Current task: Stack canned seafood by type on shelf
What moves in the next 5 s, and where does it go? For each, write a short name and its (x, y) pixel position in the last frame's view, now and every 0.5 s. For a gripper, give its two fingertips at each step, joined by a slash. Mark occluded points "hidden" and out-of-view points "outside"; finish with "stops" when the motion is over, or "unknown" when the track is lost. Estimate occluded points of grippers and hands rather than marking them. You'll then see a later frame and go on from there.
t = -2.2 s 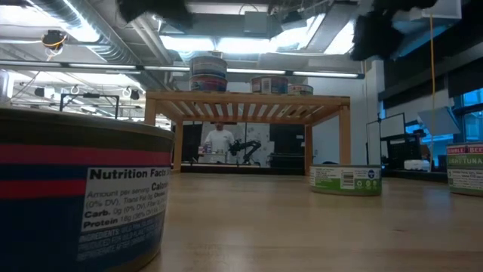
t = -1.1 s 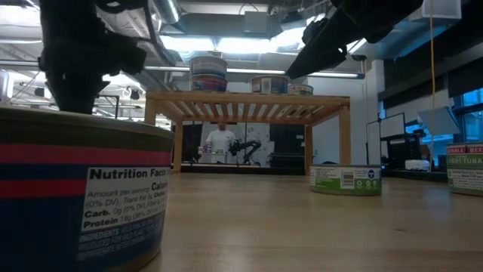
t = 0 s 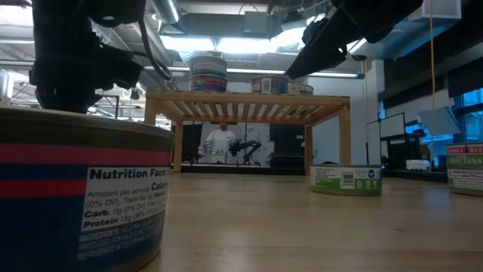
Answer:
robot's left gripper: (69, 151)/(71, 153) (68, 156)/(69, 159) (79, 158)/(81, 161) (103, 159)/(106, 157) (151, 138)/(157, 129) (110, 107)/(114, 101) (65, 142)/(69, 141) (66, 162)/(70, 159) (85, 163)/(87, 160) (96, 162)/(96, 162) (120, 165)/(120, 165)
robot's right gripper: (316, 52)/(290, 76) (316, 52)/(290, 76) (316, 52)/(290, 76) (316, 52)/(290, 76) (316, 52)/(290, 76) (294, 26)/(269, 52) (242, 23)/(225, 29) (218, 48)/(205, 41) (218, 63)/(203, 48) (201, 131)/(184, 88) (175, 163)/(158, 109)

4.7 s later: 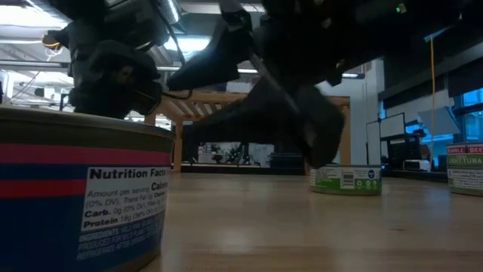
green tuna can: hidden hidden (148, 178) (150, 178) (149, 178) (160, 178) (171, 165) (186, 148) (184, 133) (182, 118) (204, 80)
robot's left gripper: (110, 165)/(110, 165) (119, 166)/(119, 166) (122, 166)/(122, 166) (123, 164)/(123, 164) (122, 164)/(122, 164) (132, 156)/(132, 156) (145, 146)/(145, 146) (160, 135)/(160, 135) (161, 123)/(161, 123) (159, 126)/(160, 125) (174, 117)/(179, 101)
robot's right gripper: (186, 136)/(171, 89) (173, 172)/(158, 117) (174, 171)/(161, 120) (179, 178)/(164, 127) (181, 179)/(165, 128) (181, 180)/(165, 128) (182, 180)/(165, 127) (190, 175)/(175, 121) (197, 165)/(188, 115) (193, 145)/(189, 125) (211, 121)/(205, 99)

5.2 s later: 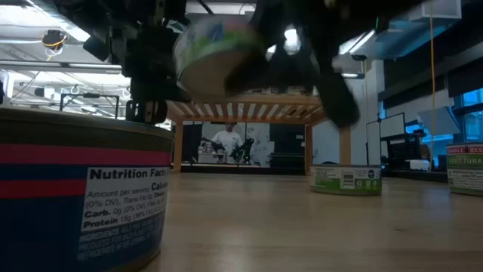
green tuna can: (219, 58) (291, 5) (321, 5) (311, 29) (301, 52) (295, 69) (296, 71) stops
robot's left gripper: (187, 98)/(190, 84) (205, 19)/(205, 15) outside outside (281, 33)/(281, 32) (293, 47)/(293, 47) (292, 57)/(292, 56) (292, 57)/(292, 57) (292, 59)/(292, 59) stops
robot's right gripper: (229, 88)/(224, 68) (296, 18)/(294, 4) (327, 15)/(327, 6) (311, 43)/(312, 37) (301, 68)/(301, 62) (299, 80)/(298, 74) stops

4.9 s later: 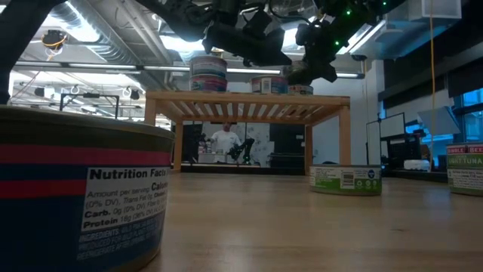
robot's left gripper: (291, 62)/(291, 62) (287, 65)/(287, 65) (297, 64)/(297, 64) (299, 63)/(300, 63) (294, 67)/(294, 67) (293, 67)/(293, 67) (293, 67)/(293, 67) (293, 67)/(293, 67) (294, 47)/(294, 47) (305, 30)/(305, 30) outside
robot's right gripper: (301, 83)/(299, 73) (301, 83)/(299, 73) (301, 83)/(299, 72) (301, 83)/(299, 72) (299, 82)/(297, 72) (297, 82)/(295, 72) (293, 80)/(290, 70) (294, 75)/(291, 65) (307, 42)/(306, 33) (320, 34)/(314, 29) (343, 4)/(330, 11)

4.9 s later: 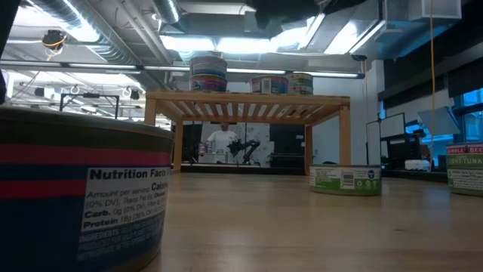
blue and pink salmon can: (59, 192) (59, 192) (59, 192) (59, 192) (59, 192) (59, 192) (63, 192) (73, 193) (162, 186) (220, 180) (238, 177)
robot's left gripper: (318, 9)/(318, 9) outside (221, 2)/outside (148, 61)/(142, 27) (74, 117)/(55, 76) (71, 152)/(57, 116) (88, 161)/(84, 145) (94, 153)/(93, 152) (157, 156)/(157, 156) (205, 159)/(205, 158) (214, 159)/(214, 159)
robot's right gripper: (335, 9)/(324, 13) outside outside/(325, 9) (351, 47)/(319, 55) (354, 66)/(321, 72) (336, 48)/(305, 56) (347, 37)/(311, 46) (348, 37)/(311, 46) (347, 37)/(311, 46) (341, 40)/(307, 48) (323, 64)/(282, 62)

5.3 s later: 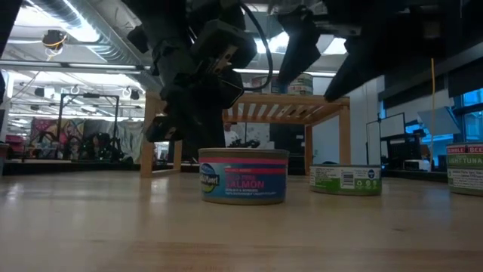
blue and pink salmon can: (244, 176) (245, 175) (247, 175) (247, 175) (247, 174) (249, 174) (254, 173) (258, 171) (269, 159) (280, 145) (280, 144)
robot's left gripper: (218, 159)/(218, 159) (220, 159)/(220, 159) (221, 159)/(221, 159) (220, 159)/(220, 159) (219, 161)/(219, 161) (220, 163)/(220, 163) (222, 161)/(222, 161) (228, 156)/(228, 156) (232, 154)/(232, 154) (246, 142)/(246, 142) (250, 130)/(250, 130)
robot's right gripper: (326, 97)/(280, 85) (341, 113)/(293, 88) (327, 134)/(291, 90) (324, 161)/(285, 111) (312, 189)/(275, 132) (312, 189)/(273, 130) (311, 187)/(272, 127) (310, 185)/(273, 125) (316, 189)/(275, 127) (314, 187)/(275, 126) (311, 184)/(274, 124)

